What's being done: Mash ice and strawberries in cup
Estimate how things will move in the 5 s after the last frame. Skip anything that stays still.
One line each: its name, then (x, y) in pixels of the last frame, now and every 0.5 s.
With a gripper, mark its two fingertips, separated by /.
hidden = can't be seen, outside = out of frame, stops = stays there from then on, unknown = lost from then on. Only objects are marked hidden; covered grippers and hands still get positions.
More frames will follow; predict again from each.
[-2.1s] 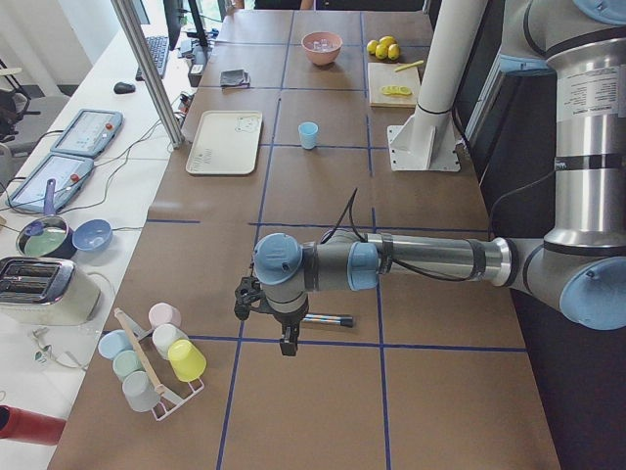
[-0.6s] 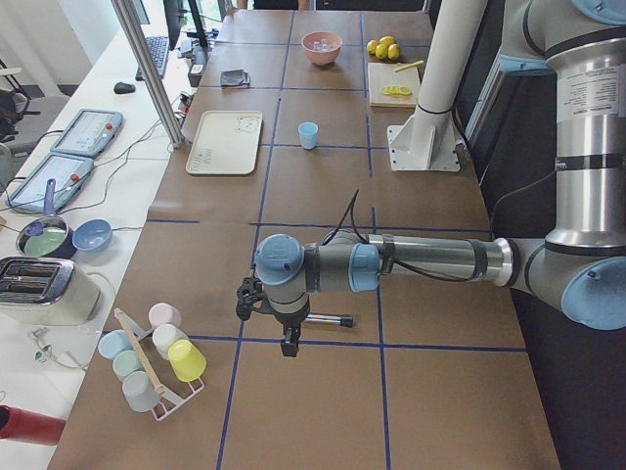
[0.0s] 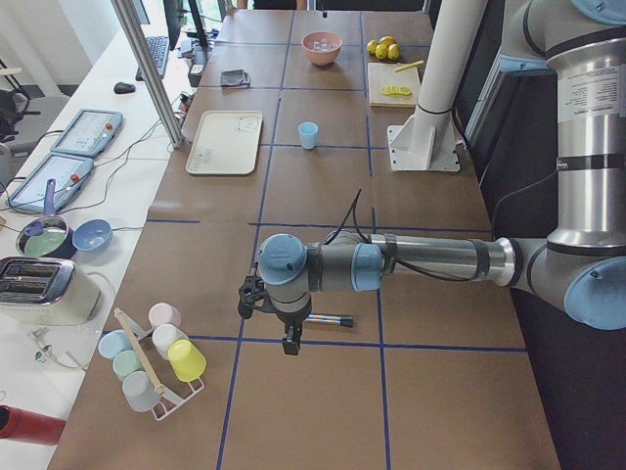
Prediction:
clear ice cube: (318, 46) (318, 46) (318, 46) (318, 46) (318, 46) (317, 46) (313, 47) (311, 69) (308, 92) (306, 114) (305, 123)
robot's right gripper: (326, 17)/(323, 10) (323, 33)/(320, 26) (321, 43)/(318, 35) (320, 47)/(316, 39) (319, 48)/(316, 43) (318, 47)/(317, 45) (312, 45)/(311, 42) (305, 53)/(305, 51) (310, 80)/(312, 79) (308, 113)/(311, 112) (306, 124)/(309, 122)

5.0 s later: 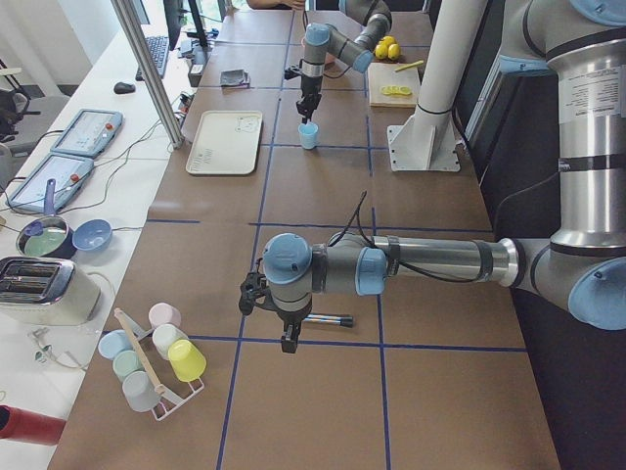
robot's right gripper: (307, 124)/(310, 122) (304, 126)/(314, 119) (303, 105)/(315, 99) (311, 61)/(320, 54) (320, 44)/(328, 35) (320, 46)/(331, 38) (320, 48)/(331, 41) (321, 49)/(330, 43) stops

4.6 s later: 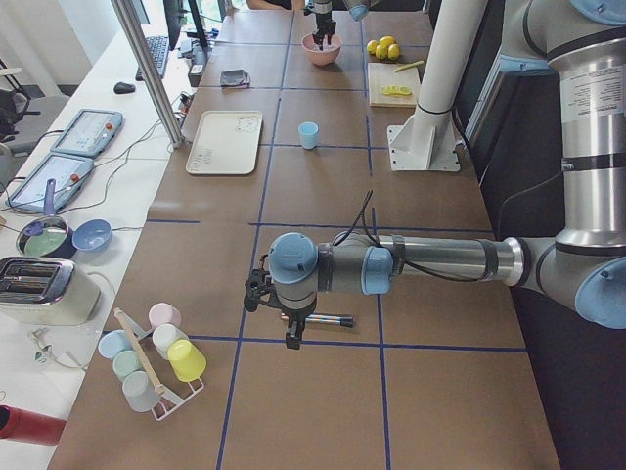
clear ice cube: (326, 47) (325, 47) (324, 48) (320, 58) (315, 74) (310, 118) hidden hidden hidden hidden hidden
robot's right gripper: (323, 50)/(330, 45) (325, 50)/(329, 47) (325, 50)/(329, 47) (318, 50)/(322, 48) (314, 74)/(318, 73) (310, 116)/(315, 115) (308, 129)/(313, 127) (308, 129)/(313, 127) (306, 128)/(316, 125) (305, 101)/(314, 99) (318, 59)/(325, 54)

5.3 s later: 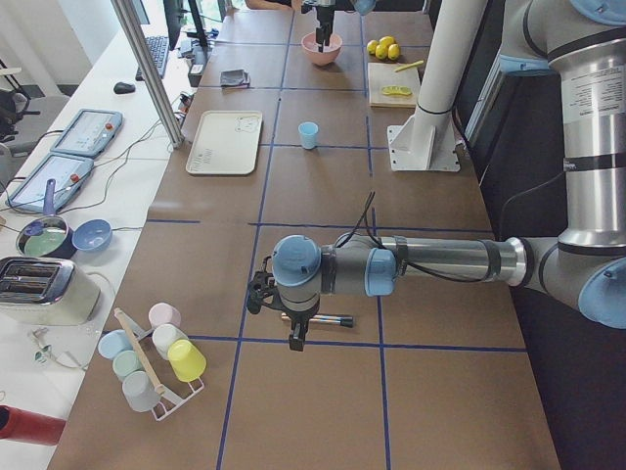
robot's right gripper: (326, 47)/(331, 39) (327, 46)/(329, 35) (328, 46)/(328, 35) (327, 49)/(327, 39) (326, 48)/(326, 42) (325, 44)/(325, 42) (316, 41)/(317, 40) (312, 64)/(315, 63) (308, 101)/(312, 100) (305, 122)/(309, 121) (309, 129)/(314, 128)

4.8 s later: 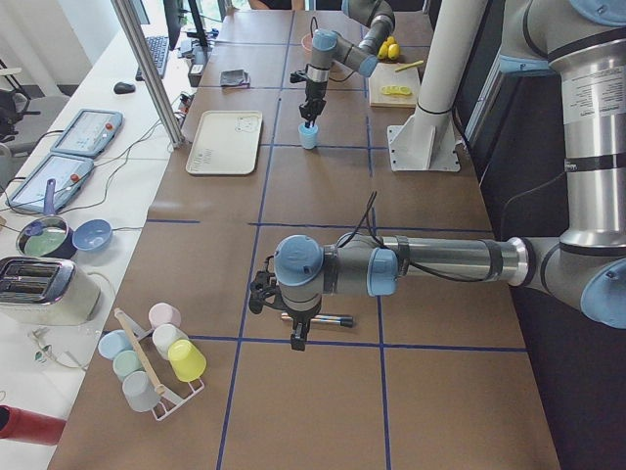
robot's left gripper: (302, 341)/(309, 305) (301, 341)/(309, 305) (300, 336)/(308, 301) (299, 291)/(305, 261) (312, 260)/(314, 235) (314, 265)/(315, 242) (316, 270)/(317, 248) (315, 266)/(316, 244) (316, 259)/(316, 250) (312, 206)/(312, 198) (317, 142)/(316, 134)
robot's right gripper: (309, 128)/(312, 127) (308, 130)/(315, 127) (300, 100)/(313, 96) (308, 44)/(318, 40) (316, 31)/(322, 25) stops

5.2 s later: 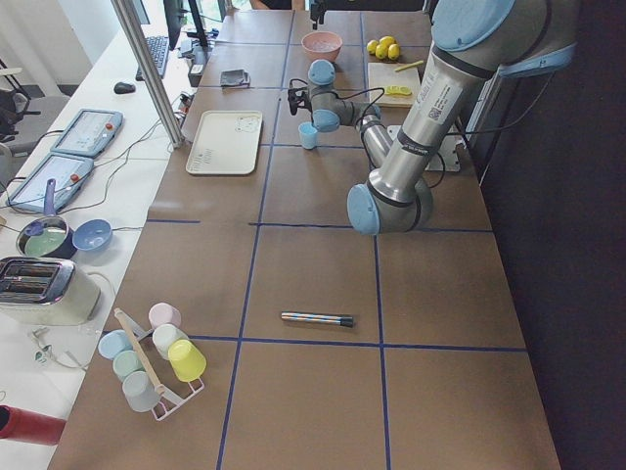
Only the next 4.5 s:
robot's left gripper: (316, 129)/(315, 122) (309, 120)/(309, 113) (305, 121)/(305, 114) (305, 122)/(304, 112) (305, 126)/(304, 112) (293, 166)/(295, 150) (281, 254)/(288, 236) (273, 324)/(281, 301) (276, 330)/(281, 305) (290, 329)/(296, 305)
robot's right gripper: (316, 30)/(322, 25) (316, 30)/(322, 25) (316, 30)/(322, 25) (316, 31)/(322, 25) (316, 31)/(322, 26) (316, 31)/(322, 26) (317, 29)/(323, 24) (316, 20)/(320, 13) stops

